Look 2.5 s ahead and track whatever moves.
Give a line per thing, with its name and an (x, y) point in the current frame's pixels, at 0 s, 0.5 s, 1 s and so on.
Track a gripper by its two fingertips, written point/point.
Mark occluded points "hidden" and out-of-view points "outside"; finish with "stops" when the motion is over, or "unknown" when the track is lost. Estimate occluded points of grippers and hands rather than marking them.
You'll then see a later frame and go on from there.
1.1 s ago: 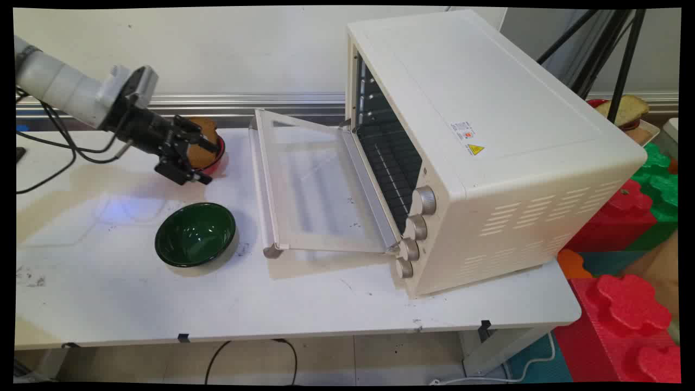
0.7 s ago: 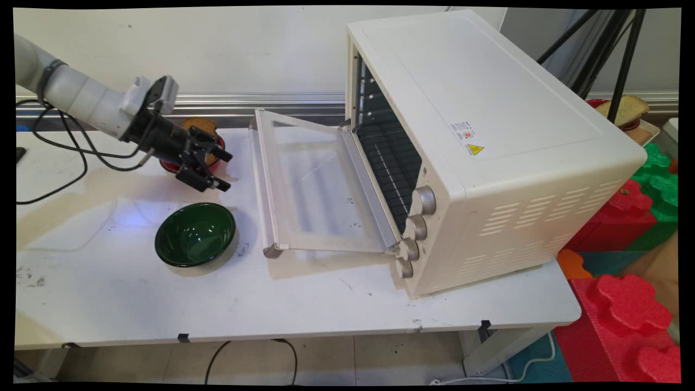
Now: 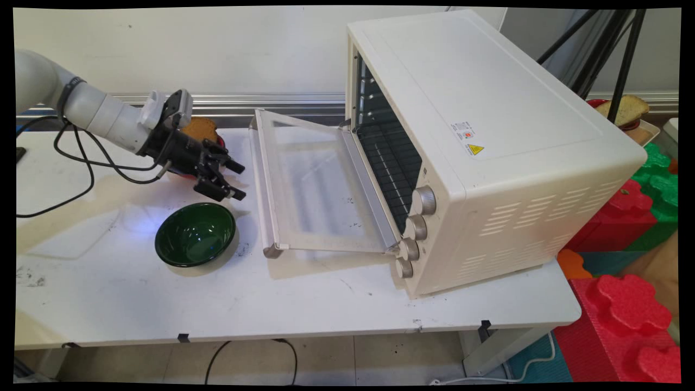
glass oven door: (316, 186) (316, 186) (316, 186) (331, 171) (346, 157) (361, 143)
black robot gripper: (242, 169)/(243, 197) (252, 183)/(251, 192) (257, 185)/(255, 190) (278, 164)/(276, 170) (299, 144)/(296, 150) (318, 125)/(315, 131)

